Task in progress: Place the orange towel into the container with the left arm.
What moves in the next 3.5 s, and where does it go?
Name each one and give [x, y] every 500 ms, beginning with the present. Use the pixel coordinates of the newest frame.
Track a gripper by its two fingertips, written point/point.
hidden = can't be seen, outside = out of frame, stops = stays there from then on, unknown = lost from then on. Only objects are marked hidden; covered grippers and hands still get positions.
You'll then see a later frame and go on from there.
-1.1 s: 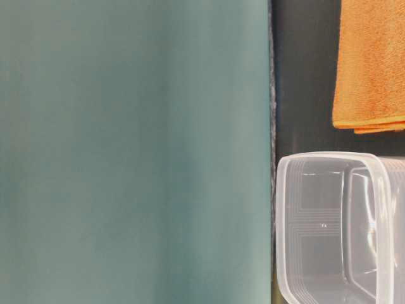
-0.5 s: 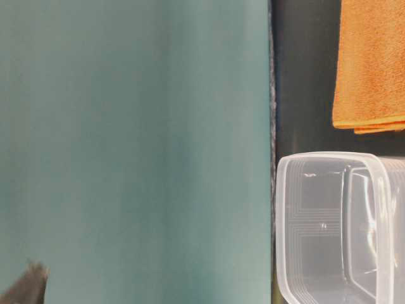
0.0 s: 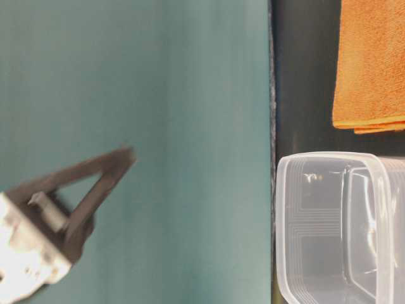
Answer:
orange towel: [372, 65] [372, 65] [372, 65] [373, 63] [308, 73] [218, 150] [275, 234] [346, 247]
robot gripper: [134, 155]/[130, 149] [230, 120]/[228, 113] [326, 84]/[325, 77] [402, 53]/[401, 46] [310, 70]/[307, 66] [196, 171]/[193, 166] [240, 263]/[231, 253] [271, 268]/[245, 245]

